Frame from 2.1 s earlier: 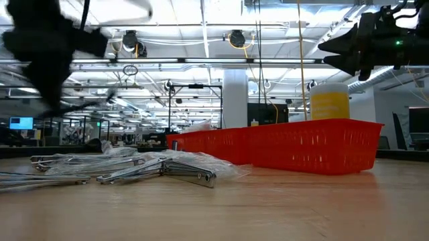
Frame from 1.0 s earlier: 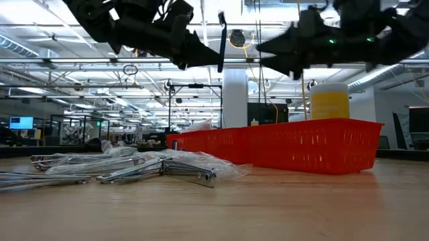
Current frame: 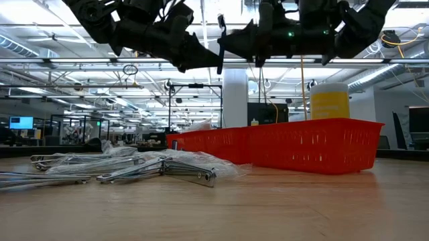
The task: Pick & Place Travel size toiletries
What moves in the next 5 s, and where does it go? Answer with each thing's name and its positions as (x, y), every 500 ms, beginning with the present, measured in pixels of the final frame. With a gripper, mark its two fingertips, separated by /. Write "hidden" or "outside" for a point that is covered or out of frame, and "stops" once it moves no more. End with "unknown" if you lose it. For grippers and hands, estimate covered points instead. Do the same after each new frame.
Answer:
dark blue disposable razor: (221, 44) (230, 78) hidden hidden hidden hidden hidden hidden hidden hidden hidden
dark blue disposable razor: (157, 151) (157, 151) (157, 151) (157, 151) (157, 151) (157, 151) (157, 151) hidden hidden hidden (175, 87)
white toothbrush in clear wrapper: (109, 152) (109, 152) (109, 152) (109, 152) (109, 152) (109, 152) (109, 152) (109, 152) (109, 152) (109, 152) (96, 154)
robot's left gripper: (222, 60)/(222, 60) (196, 73)/(199, 72) (189, 77)/(191, 77) (186, 81)/(189, 81) (174, 99)/(175, 98) (156, 127)/(156, 126) (153, 147)/(154, 147) (149, 161)/(149, 162) (141, 167)/(142, 168) (139, 168)/(139, 168) (170, 105)/(170, 105)
robot's right gripper: (221, 45)/(221, 46) (231, 79)/(232, 79) (234, 100)/(235, 100) (230, 106)/(232, 105) (226, 75)/(229, 76) (229, 61)/(230, 63) (229, 63)/(230, 65) (231, 68)/(231, 69) (231, 68)/(231, 70) (232, 70)/(232, 72) (232, 72)/(232, 74)

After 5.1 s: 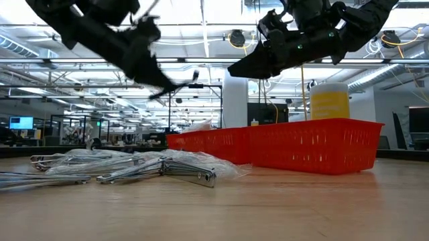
dark blue disposable razor: (175, 87) (204, 78) hidden hidden hidden hidden hidden hidden hidden hidden hidden
dark blue disposable razor: hidden hidden hidden hidden hidden hidden hidden hidden hidden (155, 118) (188, 80)
robot's left gripper: (178, 85)/(178, 85) (206, 79)/(207, 79) (216, 110)/(221, 108) (203, 107)/(211, 103) (164, 135)/(166, 137) (157, 152)/(159, 159) (154, 154)/(153, 161) (154, 162)/(153, 163) (143, 169)/(143, 169) (153, 119)/(153, 119) (187, 82)/(187, 82)
robot's right gripper: (231, 71)/(232, 72) (230, 57)/(231, 59) (240, 53)/(240, 56) (241, 58)/(241, 61) (242, 59)/(241, 62) (242, 60)/(242, 63) stops

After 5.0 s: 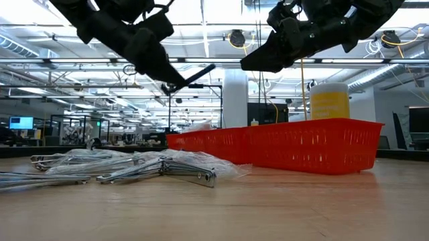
dark blue disposable razor: (188, 80) (209, 65) hidden hidden hidden hidden hidden hidden hidden hidden hidden
robot's left gripper: (187, 82)/(187, 82) (208, 68)/(208, 68) (222, 113)/(222, 113) (216, 120)/(219, 120) (209, 115)/(211, 115) (150, 105)/(153, 104) (130, 147)/(133, 147) (133, 156)/(137, 156) (136, 156)/(140, 155) (138, 155)/(142, 155) (146, 150)/(151, 150)

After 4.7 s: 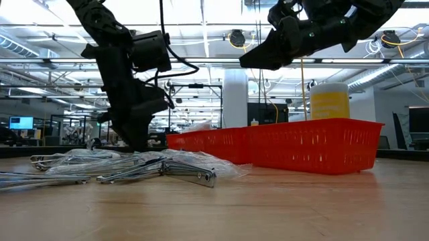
robot's left gripper: (141, 152)/(145, 152) (161, 145)/(165, 144) (165, 137)/(170, 136) (150, 144)/(155, 144) (146, 144)/(152, 144) (147, 145)/(154, 144) (134, 146)/(155, 146) (129, 149)/(149, 151) (126, 160)/(144, 163) (126, 162)/(137, 163) (132, 157)/(134, 157)

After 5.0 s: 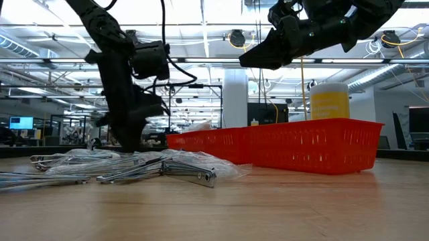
dark blue disposable razor: hidden hidden hidden hidden hidden hidden hidden hidden hidden (176, 93) (211, 109)
robot's left gripper: (132, 157)/(134, 157) (185, 97)/(186, 96) (214, 102)/(216, 101) (220, 117)/(225, 114) (210, 112)/(222, 102) (159, 127)/(159, 126) (153, 159)/(149, 165) (149, 170)/(145, 172) (134, 158)/(133, 159) (179, 94)/(179, 94) (213, 109)/(214, 109)

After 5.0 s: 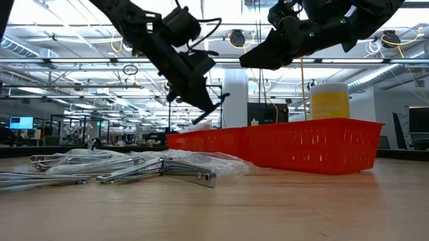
white toothbrush in clear wrapper: (92, 154) (92, 154) (92, 154) (92, 154) (92, 154) (92, 154) (106, 142) (128, 123) (151, 103) (178, 85) (210, 69)
robot's left gripper: (213, 109)/(214, 109) (211, 112)/(221, 107) (184, 84)/(191, 80) (130, 97)/(131, 97) (82, 140)/(81, 140) (108, 138)/(95, 143) (95, 159)/(77, 162) (84, 168)/(82, 168) (138, 117)/(138, 117) (190, 73)/(190, 73) (218, 61)/(218, 60)

